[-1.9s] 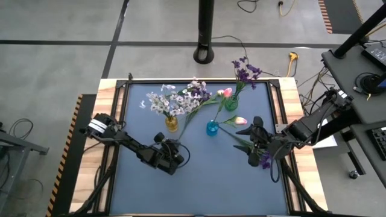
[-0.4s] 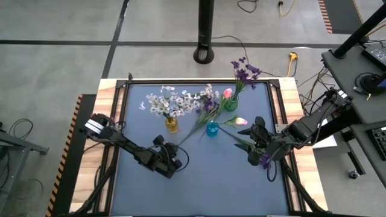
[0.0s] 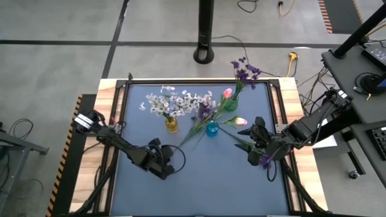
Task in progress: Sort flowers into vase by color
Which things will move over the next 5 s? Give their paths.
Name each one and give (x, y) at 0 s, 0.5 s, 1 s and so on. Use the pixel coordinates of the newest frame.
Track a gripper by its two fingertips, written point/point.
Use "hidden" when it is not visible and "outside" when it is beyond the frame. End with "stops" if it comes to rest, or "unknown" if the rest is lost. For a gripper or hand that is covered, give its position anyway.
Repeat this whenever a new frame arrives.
purple flower bunch: (194, 126) (191, 131) (190, 132) (191, 132) (191, 132) (190, 131) (188, 129) (187, 128) (192, 132) (197, 142) (200, 144)
pink tulip: (207, 123) (203, 129) (202, 130) (202, 130) (202, 130) (199, 130) (195, 131) (189, 132) (188, 136) (192, 148) (198, 166)
white flower sprig: (198, 116) (195, 122) (194, 124) (194, 124) (194, 124) (194, 124) (192, 123) (190, 123) (190, 127) (193, 137) (197, 144)
robot's left gripper: (170, 155)/(170, 155) (167, 165)/(167, 166) (174, 158)/(176, 165) (179, 147)/(183, 154) (179, 147)/(181, 150) (179, 148)/(180, 148) (172, 143)/(172, 143) (169, 137)/(169, 137) (174, 137)/(174, 137) (175, 144)/(175, 144) (174, 150)/(174, 150)

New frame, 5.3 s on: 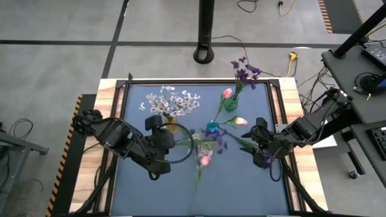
purple flower bunch: (202, 141) (203, 137) (204, 134) (204, 135) (202, 137) (202, 138) (201, 148) (210, 154) (220, 144) (224, 170) (228, 177)
pink tulip: (199, 178) (202, 182) (204, 186) (204, 186) (204, 186) (197, 175) (194, 171) stops
robot's left gripper: (175, 143)/(175, 143) (177, 140)/(177, 140) (177, 139)/(177, 139) (176, 142)/(176, 142) (176, 144)/(176, 144) (176, 144)/(176, 144) (176, 153)/(176, 153) (184, 160)/(184, 160) (189, 157)/(189, 157) (192, 173)/(192, 173) (198, 174)/(198, 174)
robot's right gripper: (240, 148)/(242, 137) (240, 148)/(242, 138) (231, 159)/(233, 149) (219, 168)/(220, 157) (213, 176)/(212, 167) (209, 161)/(211, 154) (214, 162)/(216, 154) (224, 169)/(225, 161) (234, 167)/(236, 159) (231, 169)/(233, 161) (229, 174)/(231, 166)

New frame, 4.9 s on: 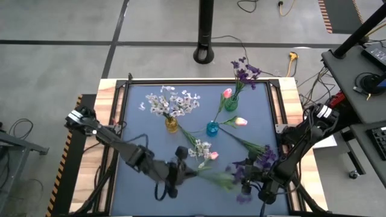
purple flower bunch: (228, 179) (228, 170) (231, 168) (232, 169) (231, 173) (231, 171) (238, 160) (259, 128) (262, 110) (259, 97) (257, 84)
robot's left gripper: (197, 176)/(197, 176) (195, 164)/(195, 164) (195, 163)/(195, 163) (195, 172)/(195, 172) (196, 165)/(196, 165) (196, 162)/(196, 162) (192, 152)/(194, 157) (184, 134)/(189, 142) (189, 139)/(192, 147) (186, 137)/(189, 144) (186, 137)/(189, 144)
robot's right gripper: (231, 173)/(233, 164) (226, 169)/(230, 160) (225, 167)/(229, 159) (214, 178)/(214, 164) (206, 178)/(206, 165) (204, 168)/(204, 166) (212, 156)/(212, 156) (245, 127)/(245, 126) (258, 101)/(258, 100) (257, 92)/(258, 92) (250, 86)/(251, 86)

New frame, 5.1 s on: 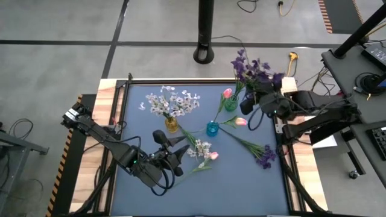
purple flower bunch: (256, 81) (252, 81) (251, 85) (248, 86) (244, 88) (243, 90) stops
robot's left gripper: (186, 137)/(189, 144) (186, 137)/(189, 144) (186, 137)/(189, 144) (186, 137)/(189, 144) (186, 137)/(189, 144) (186, 137)/(189, 144) (186, 137)/(189, 144) (186, 137)/(189, 144) (188, 141)/(191, 149) (183, 161)/(184, 169) (182, 173)/(183, 181)
robot's right gripper: (247, 85)/(247, 85) (238, 83)/(239, 82) (240, 87)/(240, 87) (237, 88)/(237, 88) (236, 90)/(239, 87) (236, 94)/(242, 88) (238, 100)/(246, 92) (243, 106)/(251, 98) (251, 110)/(260, 103) (252, 120)/(260, 113) (256, 128)/(263, 121)

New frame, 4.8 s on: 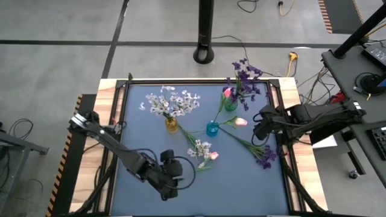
pink tulip: (194, 171) (194, 171) (195, 171) (197, 176) (203, 185) (221, 197) (234, 188) (237, 179) (237, 176) (237, 162) (231, 151)
robot's left gripper: (182, 170)/(183, 178) (182, 171)/(183, 180) (182, 174)/(183, 179) (181, 177)/(181, 177) (181, 183)/(181, 183) (201, 191)/(201, 191) (215, 181)/(215, 181) (217, 174)/(217, 174) (215, 169)/(216, 172) (207, 152)/(208, 163) (192, 139)/(193, 149)
robot's right gripper: (255, 125)/(263, 118) (256, 132)/(264, 124) (251, 138)/(258, 131) (250, 140)/(257, 132) (247, 150)/(251, 140) (232, 174)/(232, 161) (224, 185)/(225, 173) (224, 182)/(224, 175) (225, 174)/(225, 174) (228, 158)/(228, 158) (222, 149)/(222, 149)

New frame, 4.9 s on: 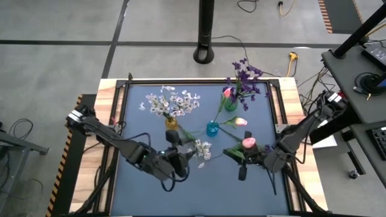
pink tulip: (232, 151) (225, 149) (221, 127) (219, 120) (218, 118) (218, 116) (219, 116) (220, 117) (220, 123) stops
robot's right gripper: (224, 151)/(224, 151) (215, 146)/(216, 145) (216, 123)/(216, 123) (216, 116)/(216, 115) (215, 115)/(215, 115) (215, 114)/(215, 114) (216, 115)/(216, 115) (216, 116)/(217, 115) (214, 118)/(219, 112) (211, 117)/(219, 108) (211, 114)/(218, 104)

